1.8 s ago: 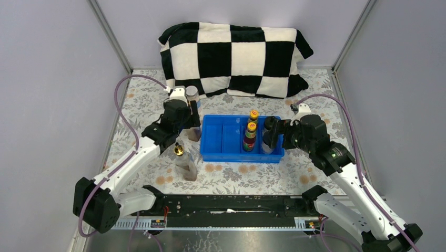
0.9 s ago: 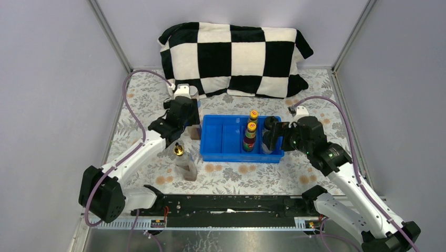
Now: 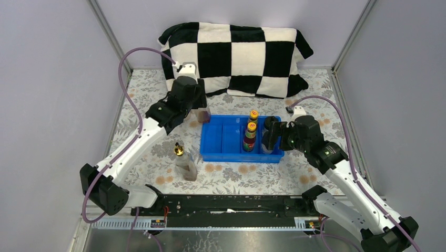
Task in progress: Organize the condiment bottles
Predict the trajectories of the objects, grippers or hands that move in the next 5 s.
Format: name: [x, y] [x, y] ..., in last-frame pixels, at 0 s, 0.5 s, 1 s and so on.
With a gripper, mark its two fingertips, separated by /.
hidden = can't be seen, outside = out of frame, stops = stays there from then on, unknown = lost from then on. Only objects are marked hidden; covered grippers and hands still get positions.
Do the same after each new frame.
gold-spout glass bottle with dark red liquid: [202, 107] [212, 109] [225, 111] hidden hidden hidden hidden hidden hidden [233, 117] [233, 117]
robot's left gripper: [191, 96]/[204, 95] [203, 97]/[216, 97] [216, 100]/[229, 101] [222, 108]/[235, 108] [227, 112]/[240, 111] [227, 113]/[239, 113] [224, 112]/[237, 111] [224, 111]/[238, 111] [223, 113]/[240, 113] [226, 100]/[248, 101] [207, 98]/[230, 97]

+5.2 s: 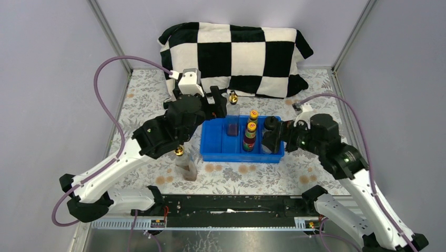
robot's left gripper: [202, 99]/[225, 98] [192, 93]/[216, 92] [187, 94]/[211, 93] [175, 93]/[199, 92] [176, 97]/[200, 96] [155, 99]/[178, 96] [155, 101]/[179, 98] [155, 101]/[179, 98] [157, 102]/[182, 99] [145, 105]/[169, 100] [145, 106]/[169, 101]
robot's right gripper: [262, 141]/[278, 137] [254, 164]/[262, 152] [232, 167]/[240, 149] [220, 173]/[231, 153] [195, 173]/[204, 152] [179, 175]/[187, 153] [173, 172]/[181, 150] [175, 158]/[184, 140] [176, 160]/[184, 143] [172, 161]/[180, 145] [168, 159]/[176, 146]

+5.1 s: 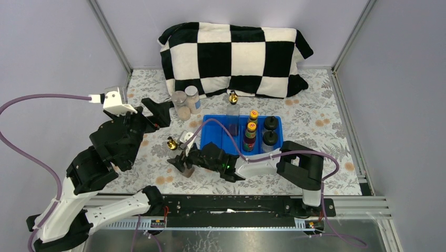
gold-spout glass bottle with brown liquid: [181, 159] [178, 164] [180, 164] [178, 160] [185, 148] [197, 132] [210, 116] [221, 121] [231, 127] [231, 131] [231, 132]
robot's left gripper: [144, 106]/[168, 102] [140, 108]/[164, 103] [135, 111]/[159, 105] [136, 112]/[160, 105] [138, 112]/[162, 105] [143, 110]/[166, 104] [145, 110]/[169, 105] [148, 111]/[171, 106] [149, 112]/[173, 107] stops
robot's right gripper: [167, 160]/[175, 147] [165, 164]/[173, 151] [168, 164]/[175, 151] [166, 161]/[174, 147] [163, 150]/[173, 136] [178, 126]/[192, 115] [205, 106]/[222, 102] [221, 110]/[237, 108] [224, 117]/[240, 116] [224, 121]/[238, 120] [223, 123]/[237, 121]

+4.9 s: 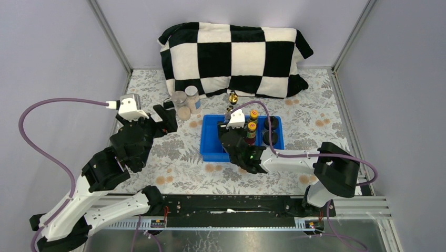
robot's left gripper: [151, 114]/[174, 109] [151, 114]/[174, 109] [152, 114]/[175, 110] [152, 114]/[175, 109] [153, 113]/[176, 109] [155, 113]/[178, 109] [158, 113]/[181, 109] [168, 105]/[191, 101] [180, 82]/[200, 81] [179, 90]/[197, 89] [183, 91]/[199, 91]
robot's right gripper: [223, 123]/[237, 121] [223, 123]/[237, 122] [224, 123]/[238, 122] [223, 122]/[237, 121] [223, 124]/[240, 123] [223, 129]/[242, 127] [212, 134]/[234, 128] [233, 126]/[258, 122] [246, 132]/[270, 127] [248, 135]/[271, 130] [247, 138]/[270, 133]

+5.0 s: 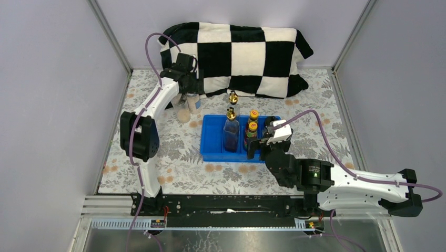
silver-lid shaker with blue label: [193, 100] [194, 100] [194, 99] [198, 99] [208, 98] [207, 114] [211, 116] [214, 118] [213, 121] [214, 123] [215, 125]
robot's left gripper: [183, 91]/[198, 91] [185, 92]/[196, 92] [184, 92]/[195, 91] [188, 89]/[200, 89] [197, 86]/[209, 88] [199, 102]/[212, 105] [203, 106]/[215, 108] [206, 107]/[218, 110] [206, 111]/[218, 114] [208, 113]/[219, 115] [207, 115]/[220, 118]

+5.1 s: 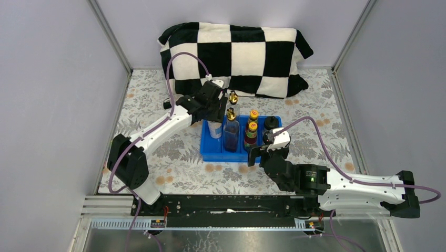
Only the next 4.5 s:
robot's left gripper: [207, 114]/[221, 117] [207, 107]/[221, 110] [176, 91]/[197, 90] [160, 93]/[179, 88] [161, 92]/[180, 88] [162, 92]/[182, 88] [168, 101]/[186, 97] [170, 102]/[186, 99] [173, 104]/[187, 101] [172, 107]/[186, 105]

